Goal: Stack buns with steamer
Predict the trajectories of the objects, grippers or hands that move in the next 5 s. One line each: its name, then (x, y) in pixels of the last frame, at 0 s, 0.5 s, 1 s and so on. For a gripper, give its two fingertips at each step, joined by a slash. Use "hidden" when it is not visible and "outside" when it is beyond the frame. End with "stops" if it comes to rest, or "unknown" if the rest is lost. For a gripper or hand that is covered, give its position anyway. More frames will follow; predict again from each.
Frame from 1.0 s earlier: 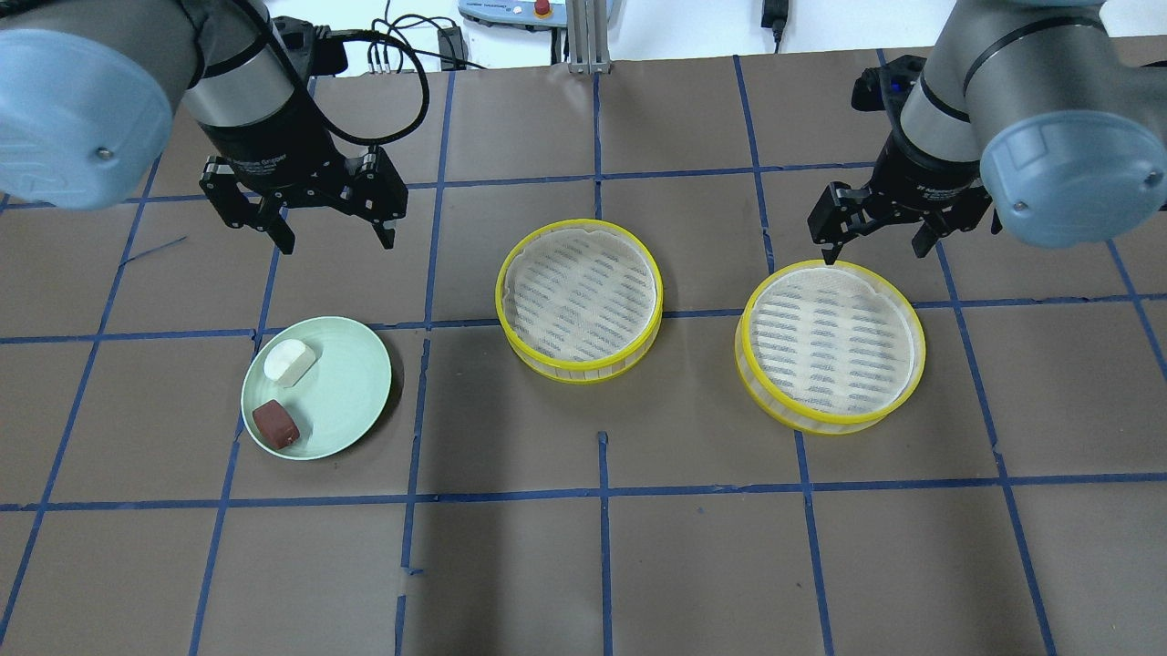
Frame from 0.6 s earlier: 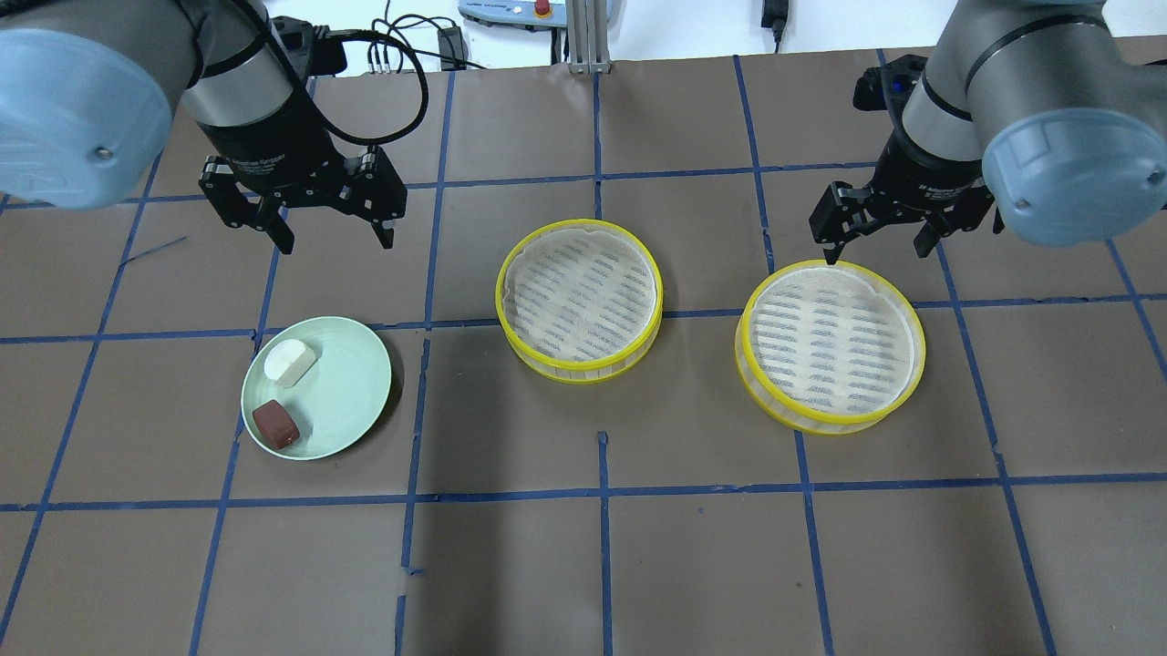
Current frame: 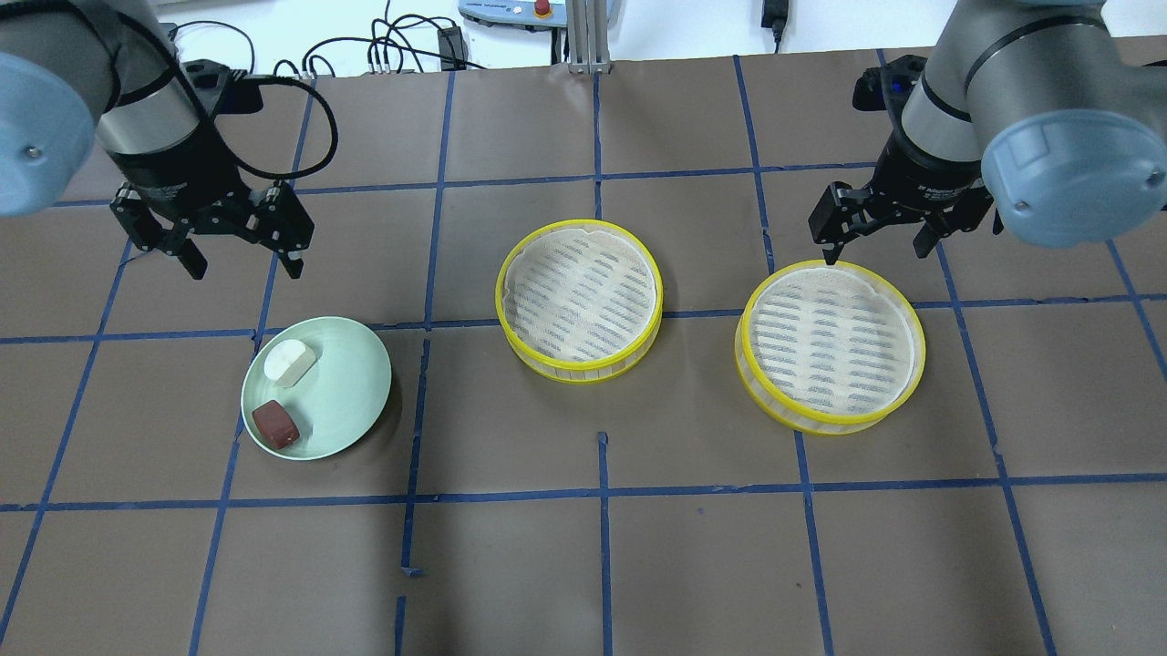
white bun: (288, 361) (288, 361) (288, 361) (302, 351) (337, 327) (447, 279) (529, 276) (543, 309) (558, 331) stops
yellow steamer basket: (830, 346) (830, 346) (830, 346) (830, 346) (830, 346) (830, 346) (826, 346) (820, 337) (817, 309) (766, 260) (678, 252)
robot's left gripper: (210, 273)/(298, 272) (206, 315)/(276, 321) (256, 347)/(308, 358) (275, 364)/(305, 370) (315, 343)/(321, 343) (441, 281)/(446, 279) (539, 277)/(558, 267) (522, 281)/(575, 255) (451, 295)/(513, 288) (306, 354)/(370, 368) (239, 400)/(301, 412)
robot's right gripper: (829, 258)/(912, 252) (842, 251)/(924, 243) (886, 265)/(962, 259) (875, 295)/(942, 290) (871, 310)/(932, 306) (873, 318)/(926, 314) (876, 324)/(918, 321) (896, 319)/(902, 319) (901, 303)/(907, 303) (857, 264)/(864, 265) (768, 260)/(774, 261)

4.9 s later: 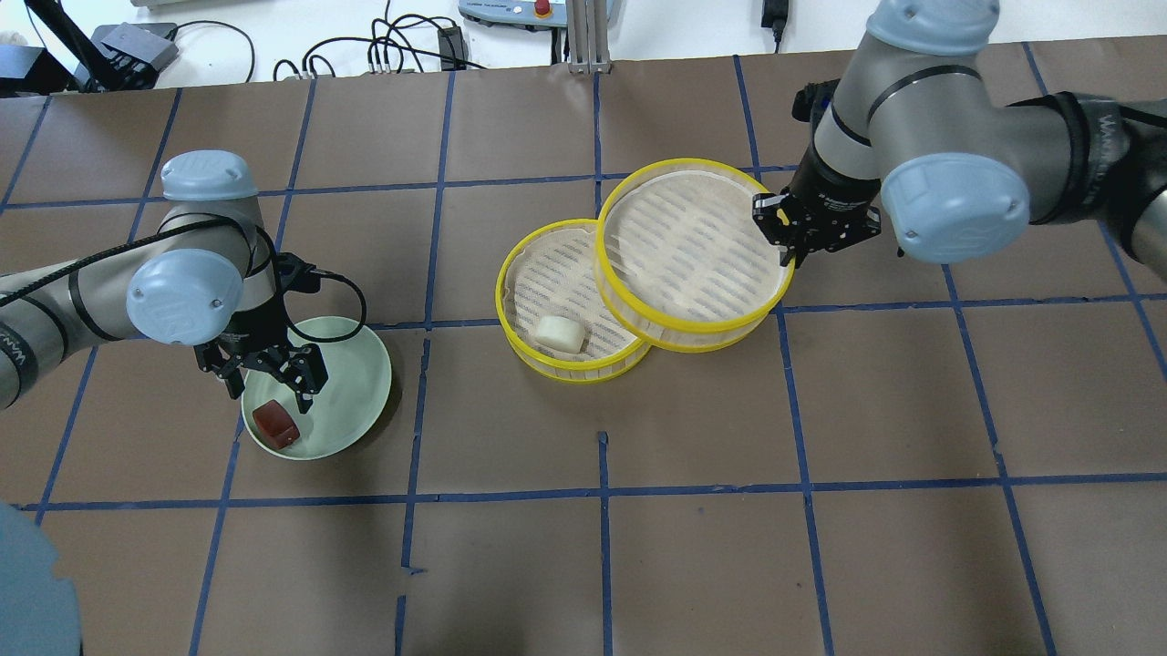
brown bun: (275, 425) (275, 425) (293, 400) (349, 308) (396, 263) (420, 249) (463, 226) (491, 213) (507, 236) hidden (631, 269)
yellow steamer basket: (695, 253) (595, 249) (573, 262) (576, 272) (581, 269) (580, 268) (579, 268) (578, 269) stops
robot's left gripper: (241, 396)/(305, 409) (259, 414)/(280, 419) (285, 393)/(288, 393) (334, 303)/(338, 303) (384, 249)/(388, 249) (404, 240)/(408, 240) (454, 220)/(457, 219) (480, 206)/(483, 205) (484, 206)/(488, 205) (481, 224)/(512, 212) (459, 224)/(520, 200)
robot's right gripper: (782, 261)/(789, 262) (683, 258)/(689, 259) (660, 272)/(666, 273) (661, 284)/(668, 285) (669, 277)/(675, 278) (668, 277)/(674, 278) (666, 278)/(672, 279) (664, 279)/(670, 280) (664, 280)/(670, 281) (651, 282)/(673, 287) (660, 251)/(695, 258)

